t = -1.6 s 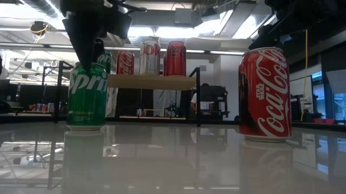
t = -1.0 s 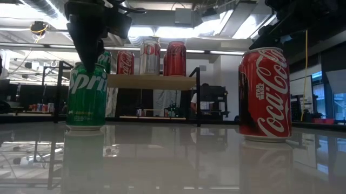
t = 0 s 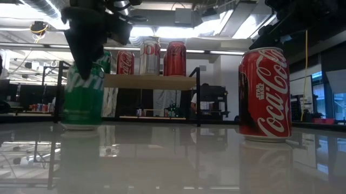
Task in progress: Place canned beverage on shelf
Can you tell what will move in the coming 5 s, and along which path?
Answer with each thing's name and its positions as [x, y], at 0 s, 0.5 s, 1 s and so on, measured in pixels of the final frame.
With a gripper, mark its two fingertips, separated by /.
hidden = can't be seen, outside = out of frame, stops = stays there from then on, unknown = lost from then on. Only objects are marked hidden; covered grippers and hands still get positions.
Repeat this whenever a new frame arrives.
green Sprite can: [83, 96] [94, 76] [105, 55] [107, 49] [103, 52] [94, 53] [90, 55] stops
robot's left gripper: [90, 83]/[87, 80] [93, 44]/[93, 36] [110, 36]/[113, 30] [104, 44]/[109, 40] [102, 45]/[108, 41] [91, 46]/[97, 43] [88, 50]/[93, 47] [87, 50]/[92, 48] [87, 50]/[93, 48] [88, 50]/[95, 48] [91, 45]/[98, 43]

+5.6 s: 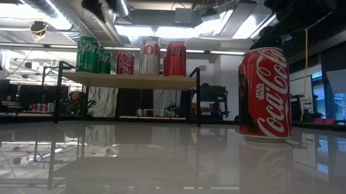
red Star Wars Coca-Cola can: [265, 95] [265, 95] [265, 95] [265, 95] [265, 95] [265, 95] [265, 95] [264, 95] [255, 90] [219, 65] [192, 43]
robot's left gripper: [105, 23]/[115, 14] [137, 4]/outside [163, 5]/outside [176, 1]/outside outside outside outside outside outside outside [150, 2]/outside
robot's right gripper: [267, 36]/[250, 50] [268, 7]/[247, 32] outside/[258, 19] [286, 1]/[256, 30] [277, 32]/[248, 53] [279, 48]/[249, 65] [274, 61]/[247, 73] [265, 62]/[242, 73] [257, 62]/[240, 71] [223, 36]/[216, 50] [189, 12]/[193, 28]

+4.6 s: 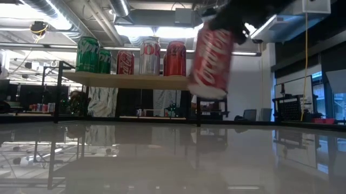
red Star Wars Coca-Cola can: [212, 60] [188, 39] [185, 40] [181, 32] [179, 29] [180, 29] [181, 32] [182, 33] [182, 34] [182, 34] [180, 33]
robot's left gripper: outside [145, 7]/outside [149, 32]/[170, 25] [159, 38]/[183, 29] [170, 37]/[193, 27] [170, 38]/[191, 29] [176, 43]/[191, 36] [176, 43]/[191, 37] [176, 43]/[191, 37] [176, 43]/[191, 37] [172, 41]/[188, 36]
robot's right gripper: [212, 28]/[208, 44] [188, 12]/[192, 28] [184, 16]/[192, 33] [182, 8]/[189, 27] [180, 3]/[188, 24] [181, 5]/[189, 24] [181, 7]/[190, 26] [182, 8]/[191, 27] [182, 9]/[191, 28] [181, 7]/[191, 29] outside/[205, 11]

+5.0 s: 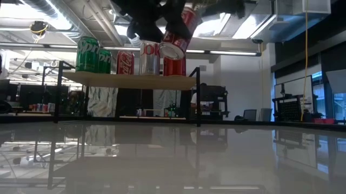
red Star Wars Coca-Cola can: [180, 33] [174, 25] [158, 26] [142, 27] [126, 28] [119, 42] [112, 53] [114, 54] [115, 54] [116, 55] [118, 56]
robot's left gripper: [172, 41]/[188, 36] [167, 31]/[184, 25] [147, 9]/[166, 2] [123, 0]/outside [119, 31]/[137, 30] [112, 44]/[130, 44] [105, 61]/[123, 58] [107, 62]/[125, 61] [108, 64]/[126, 64] stops
robot's right gripper: outside/[205, 11] outside/[240, 7] outside/[254, 20] [253, 25]/[254, 38] [253, 29]/[254, 41] stops

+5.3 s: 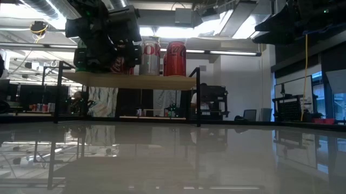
robot's left gripper: [109, 69]/[129, 68] [109, 71]/[132, 69] [109, 62]/[131, 60] [107, 64]/[129, 63] [107, 65]/[129, 64] [108, 72]/[130, 70] [111, 60]/[134, 56] [118, 28]/[138, 22] [126, 29]/[144, 22] [119, 40]/[137, 36] [118, 46]/[137, 44]
robot's right gripper: [254, 30]/[254, 40] [254, 29]/[254, 40] [255, 27]/[253, 39] [259, 23]/[253, 37] stops

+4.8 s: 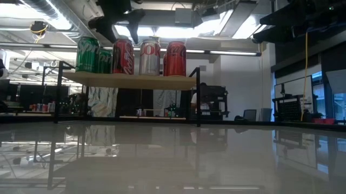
robot's left gripper: [119, 45]/[137, 43] [117, 47]/[135, 46] [120, 47]/[133, 46] [118, 45]/[129, 44] [118, 41]/[127, 38] [121, 44]/[128, 40] [123, 40]/[130, 36] [113, 11]/[118, 5] [98, 5]/[98, 4] [100, 29]/[100, 29] [103, 52]/[103, 52]
robot's right gripper: [259, 23]/[253, 37] [259, 23]/[253, 37] [259, 23]/[253, 37] [259, 24]/[253, 38] [259, 24]/[253, 38] [259, 24]/[253, 38] [259, 24]/[253, 38] [259, 21]/[253, 35] [268, 12]/[266, 15] [274, 19]/[274, 19] [271, 25]/[271, 25]

